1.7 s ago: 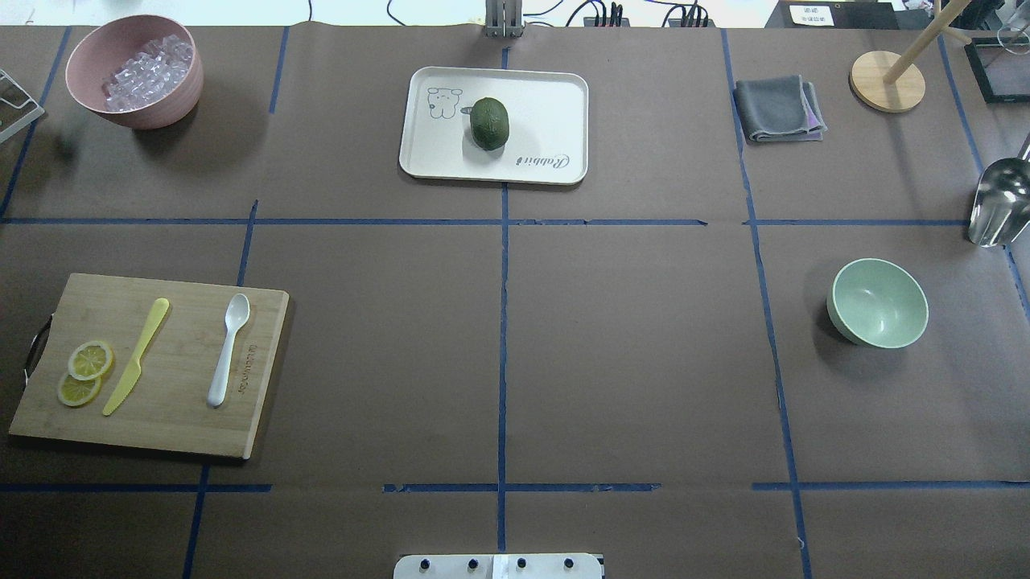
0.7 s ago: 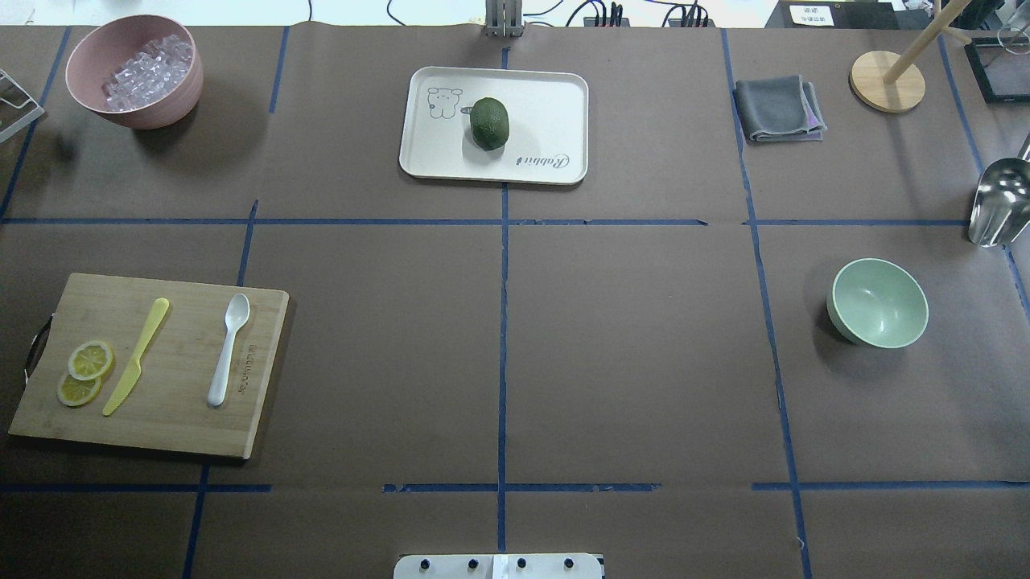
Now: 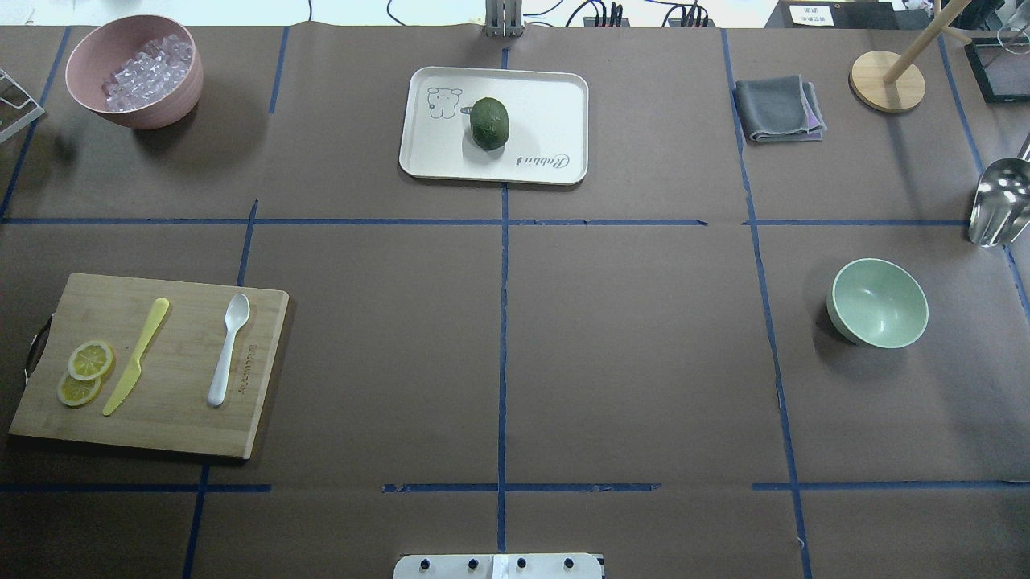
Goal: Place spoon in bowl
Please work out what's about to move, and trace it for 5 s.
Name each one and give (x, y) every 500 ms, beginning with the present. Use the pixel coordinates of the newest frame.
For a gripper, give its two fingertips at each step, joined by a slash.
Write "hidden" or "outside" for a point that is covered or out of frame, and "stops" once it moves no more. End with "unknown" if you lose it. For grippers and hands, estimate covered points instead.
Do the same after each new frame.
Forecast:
green bowl: (879, 302) (879, 302) (879, 302) (879, 302) (844, 288) (776, 273) (619, 274) (513, 296) (497, 314) stops
robot's right gripper: outside (955, 257)/(1010, 244) (892, 274)/(944, 266) (882, 296)/(916, 289) (888, 293)/(890, 293) (804, 275)/(806, 275) (643, 280)/(645, 280) (546, 312)/(548, 313) (534, 324)/(543, 327) (530, 280)/(572, 294) (648, 198)/(713, 210)

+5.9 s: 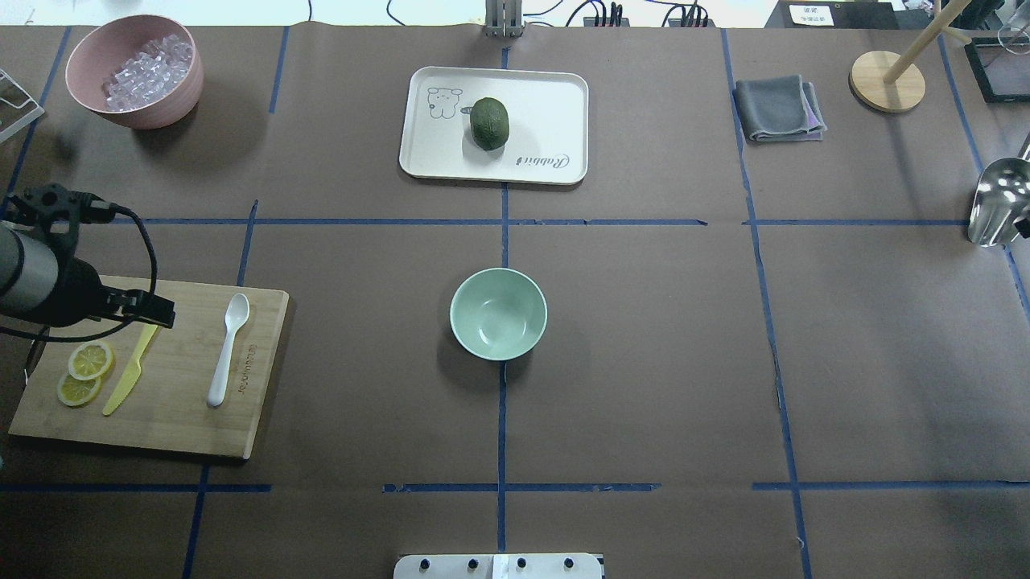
white spoon: (229, 346) (229, 346) (229, 346) (229, 346) (229, 344) (229, 341) (249, 324) (336, 295) (427, 321) (480, 333) (488, 332)
robot's left gripper: (104, 314)/(171, 320) (189, 365)/(250, 371) (205, 367)/(258, 372) (214, 365)/(247, 368) (216, 365)/(243, 367) (222, 364)/(236, 365) (233, 345)/(247, 346) (328, 316)/(341, 318) (418, 337)/(431, 341) (465, 351)/(477, 356) (474, 349)/(488, 354)
robot's right gripper: (1022, 232)/outside outside stops

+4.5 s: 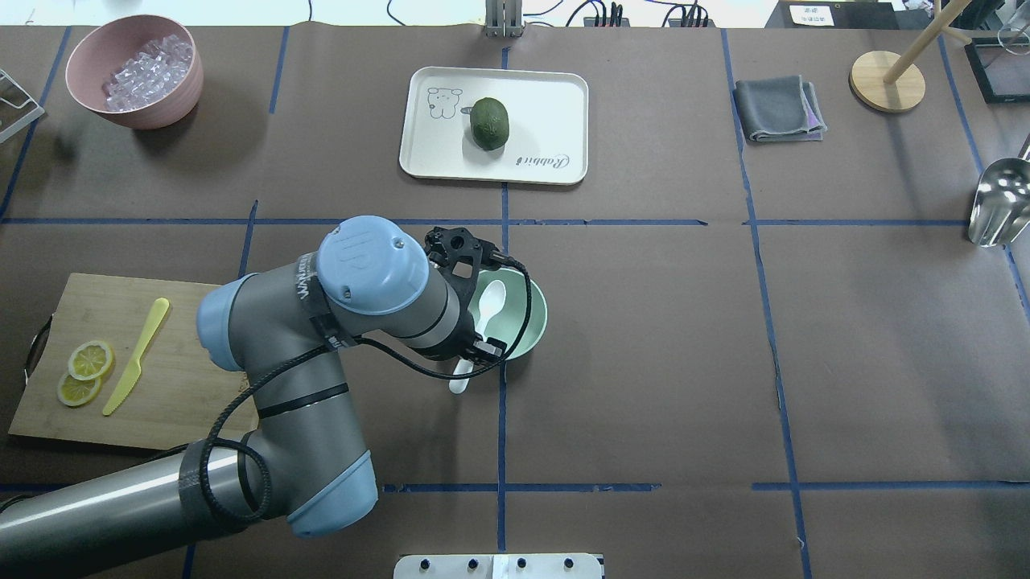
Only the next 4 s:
robot's left gripper: (464, 351)/(477, 356) (474, 349)/(488, 354) (429, 329)/(487, 348) (272, 277)/(336, 300) outside/(61, 241) outside outside stops

